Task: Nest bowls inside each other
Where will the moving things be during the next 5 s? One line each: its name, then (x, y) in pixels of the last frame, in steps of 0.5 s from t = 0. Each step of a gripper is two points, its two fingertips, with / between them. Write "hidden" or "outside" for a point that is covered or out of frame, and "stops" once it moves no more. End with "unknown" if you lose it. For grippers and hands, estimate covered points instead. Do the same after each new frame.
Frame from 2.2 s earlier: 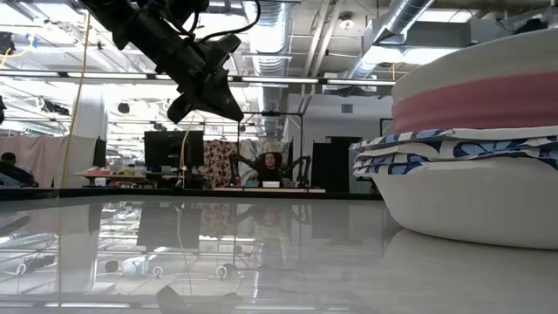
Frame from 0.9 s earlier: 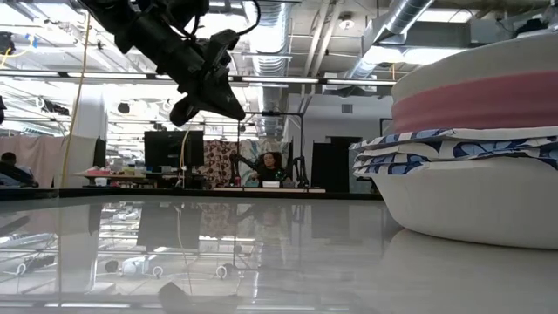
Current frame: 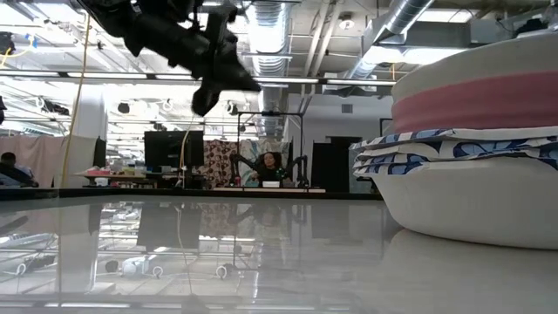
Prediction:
robot's left gripper: (259, 93)/(259, 93) (286, 3)/(286, 3) outside (264, 42)/(264, 42) (253, 80)/(253, 80) (243, 118)/(250, 108) (243, 119)/(250, 105) (245, 115)/(251, 100) (245, 115)/(252, 100) (240, 120)/(248, 105) (234, 127)/(242, 113)
robot's right gripper: outside (339, 43)/(339, 44) (371, 89)/(372, 90) (372, 126)/(372, 126) (374, 138)/(375, 138) (392, 140)/(397, 142) (403, 142)/(411, 142) (413, 160)/(422, 158) (417, 185)/(427, 182) (424, 192)/(428, 191) (417, 181)/(418, 181)

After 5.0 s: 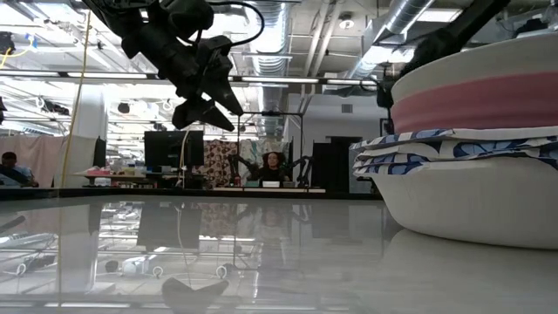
orange bowl: hidden (398, 137) (385, 121) (373, 106) (368, 91) (370, 76) (378, 56) (385, 43) (396, 27) (423, 8) (453, 8)
robot's left gripper: (234, 127)/(242, 113) (234, 128)/(243, 114) (233, 129)/(243, 116) (233, 130)/(243, 117) (232, 131)/(242, 119) (231, 131)/(242, 119) (229, 133)/(241, 121) (228, 134)/(241, 122) stops
robot's right gripper: (417, 181)/(418, 181) (375, 136)/(375, 136) (352, 118)/(352, 118) (353, 107)/(353, 107) (351, 94)/(352, 94) (343, 68)/(343, 69) (348, 43)/(348, 44) (355, 24)/(355, 25) outside outside outside

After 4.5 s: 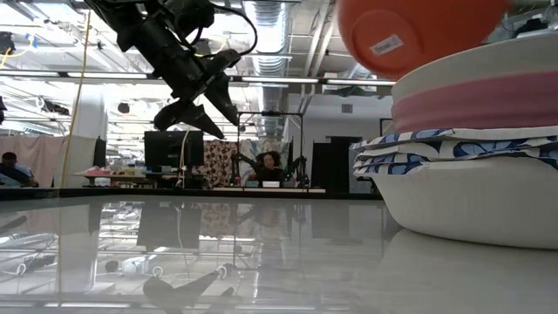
orange bowl: (423, 8) (453, 8) (477, 10) (489, 13) (498, 16) (503, 20) (504, 25) (499, 40) (499, 45) (505, 39) (510, 34)

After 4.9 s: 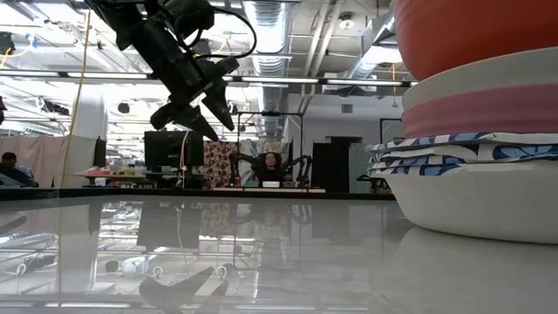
orange bowl: (509, 34) (512, 33) (514, 31) (517, 31) (527, 32) (525, 37) (524, 48) (521, 51) (516, 56) (514, 66) (508, 78)
light grey bowl: (517, 111) (517, 111) (517, 111) (517, 111) (517, 111) (517, 111) (517, 111) (517, 111) (517, 111) (516, 113) (510, 121)
robot's right gripper: outside outside outside/(556, 19) outside outside outside outside outside outside outside outside

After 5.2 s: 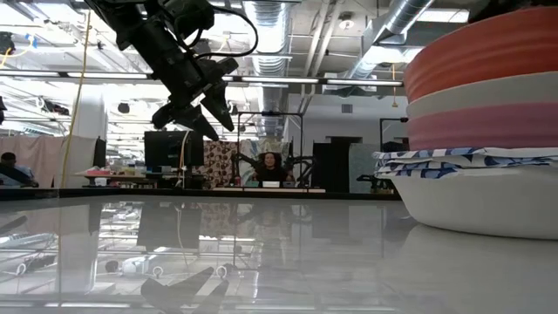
orange bowl: (504, 84) (510, 70) (512, 69) (513, 69) (514, 68) (515, 71) (515, 71) (514, 85) (514, 95) stops
light grey bowl: (507, 125) (512, 110) (512, 110) (513, 111) (514, 112) (514, 116) stops
pink bowl: (507, 147) (513, 134) (513, 135) (513, 135) (514, 136) stops
robot's left gripper: (220, 138)/(233, 129) (220, 138)/(233, 129) (220, 138)/(233, 129) (220, 138)/(233, 129) (220, 138)/(233, 129) (220, 138)/(233, 129) (220, 138)/(233, 129) (220, 139)/(233, 129) (217, 141)/(230, 131) (232, 129)/(244, 116) (269, 73)/(274, 51)
robot's right gripper: outside outside/(546, 70) outside/(526, 53) outside/(521, 48) outside/(521, 47) outside outside outside outside outside outside

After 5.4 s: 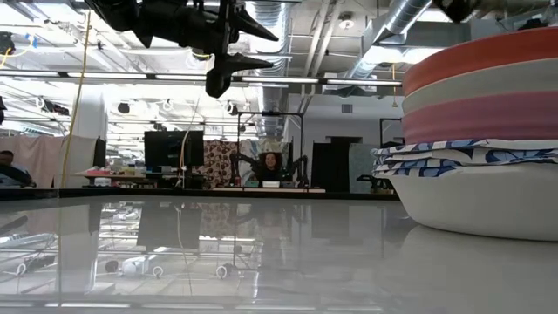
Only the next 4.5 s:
robot's left gripper: (273, 62)/(277, 39) (271, 68)/(276, 46) (271, 69)/(277, 47) (270, 72)/(276, 51) (274, 60)/(278, 38) outside outside outside outside outside
robot's right gripper: outside (403, 55)/(403, 56) (405, 34)/(405, 35) (409, 67)/(409, 67) outside outside outside outside outside outside

